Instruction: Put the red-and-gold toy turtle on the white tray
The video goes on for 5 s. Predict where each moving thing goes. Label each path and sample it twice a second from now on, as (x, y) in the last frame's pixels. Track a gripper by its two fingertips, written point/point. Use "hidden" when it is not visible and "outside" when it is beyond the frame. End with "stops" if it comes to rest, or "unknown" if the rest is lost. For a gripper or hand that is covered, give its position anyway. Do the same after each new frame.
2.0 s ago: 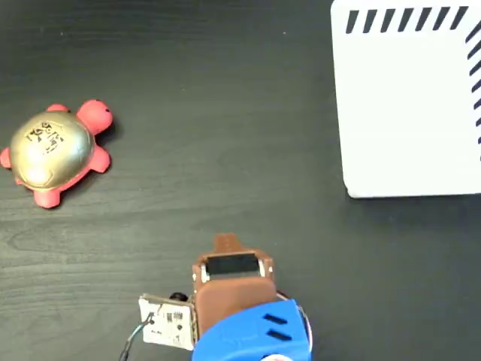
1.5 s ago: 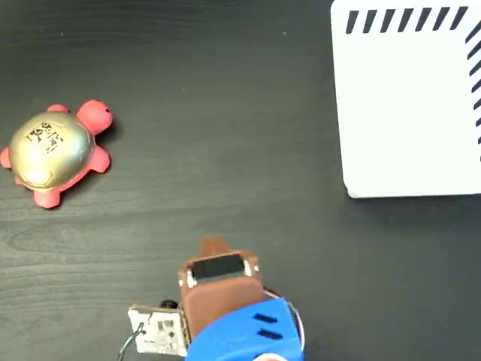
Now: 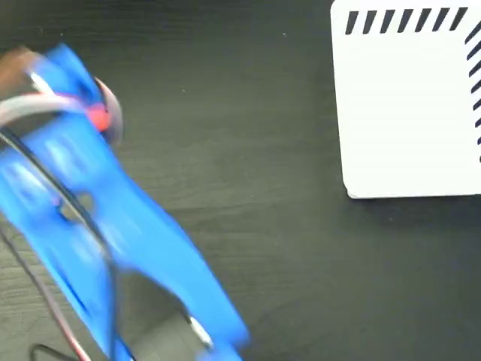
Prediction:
red-and-gold toy turtle: (57, 152) (57, 152) (57, 152) (57, 152) (57, 152) (57, 152) (56, 151) (56, 150) (53, 138) (86, 91) (178, 55)
brown robot gripper: (6, 69)/(23, 94) (14, 94)/(46, 141) (18, 101)/(62, 163) (23, 105)/(70, 172) (26, 110)/(73, 177) (28, 115)/(74, 180) (30, 118)/(73, 179) (33, 121)/(72, 176) (32, 113)/(69, 165) (66, 61)/(99, 120) (164, 22)/(184, 87)

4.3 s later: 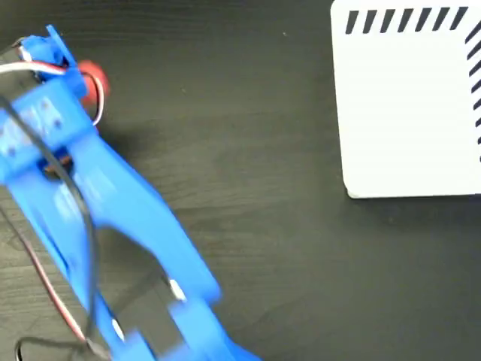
red-and-gold toy turtle: (48, 123) (130, 54) (235, 63) (342, 76) (426, 87) (437, 89) (435, 90) (427, 98) (418, 107) hidden hidden
brown robot gripper: (26, 96)/(64, 150) (111, 22)/(139, 86) (227, 30)/(237, 94) (346, 44)/(337, 108) (439, 55)/(416, 120) (450, 57)/(425, 121) (450, 57)/(424, 121) (452, 55)/(423, 124) (454, 53)/(421, 127) outside outside

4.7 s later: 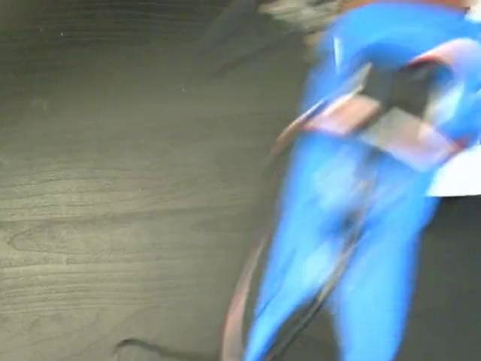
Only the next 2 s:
brown robot gripper: outside outside (203, 196)/(206, 206) (214, 220)/(216, 229) (222, 238)/(224, 246)

